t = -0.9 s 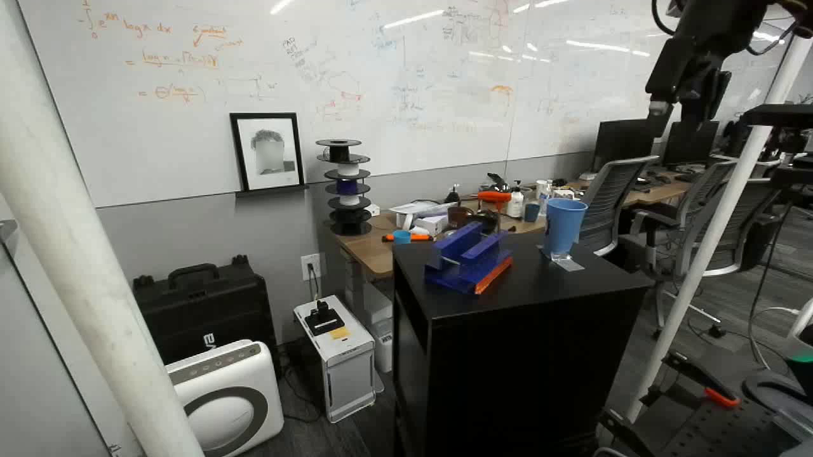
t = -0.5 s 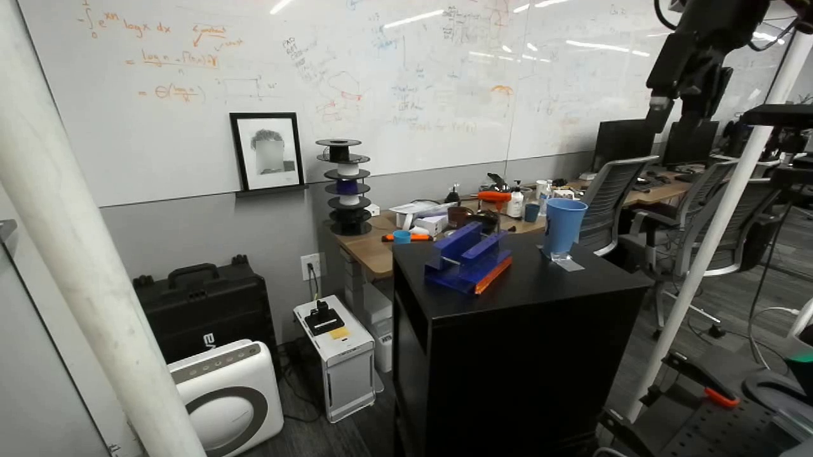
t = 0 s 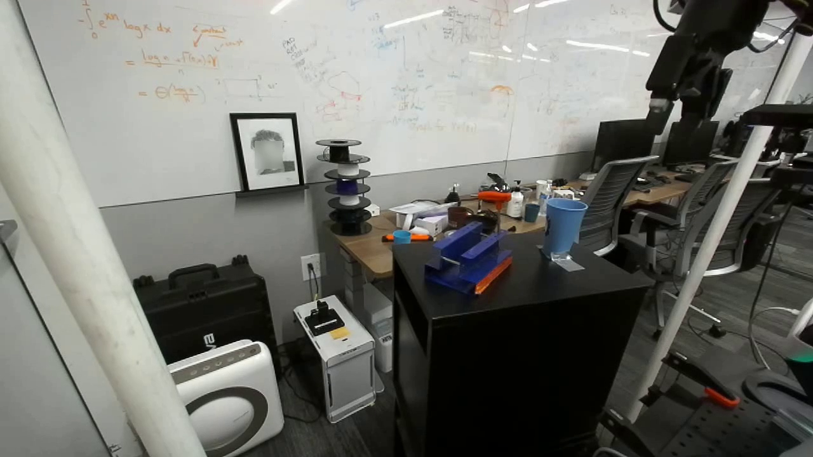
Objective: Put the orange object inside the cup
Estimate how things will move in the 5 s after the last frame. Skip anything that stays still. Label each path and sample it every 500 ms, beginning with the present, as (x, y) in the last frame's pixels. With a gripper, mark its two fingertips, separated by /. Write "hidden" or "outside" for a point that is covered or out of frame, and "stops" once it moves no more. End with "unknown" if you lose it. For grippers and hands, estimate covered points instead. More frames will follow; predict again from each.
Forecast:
orange T-handle hex key: (497, 207) (497, 207) (497, 207) (497, 207) (498, 204) (511, 181) (523, 157) (554, 135) (589, 142) (574, 183) (551, 203)
black robot gripper: (653, 132)/(687, 132) (603, 131)/(629, 132) (550, 138)/(569, 140) (502, 179)/(521, 178) (487, 194)/(503, 193) (503, 171)/(515, 172) (518, 149)/(527, 151) (549, 129)/(557, 130) (584, 137)/(593, 135) (577, 171)/(590, 169) (570, 176)/(591, 175)

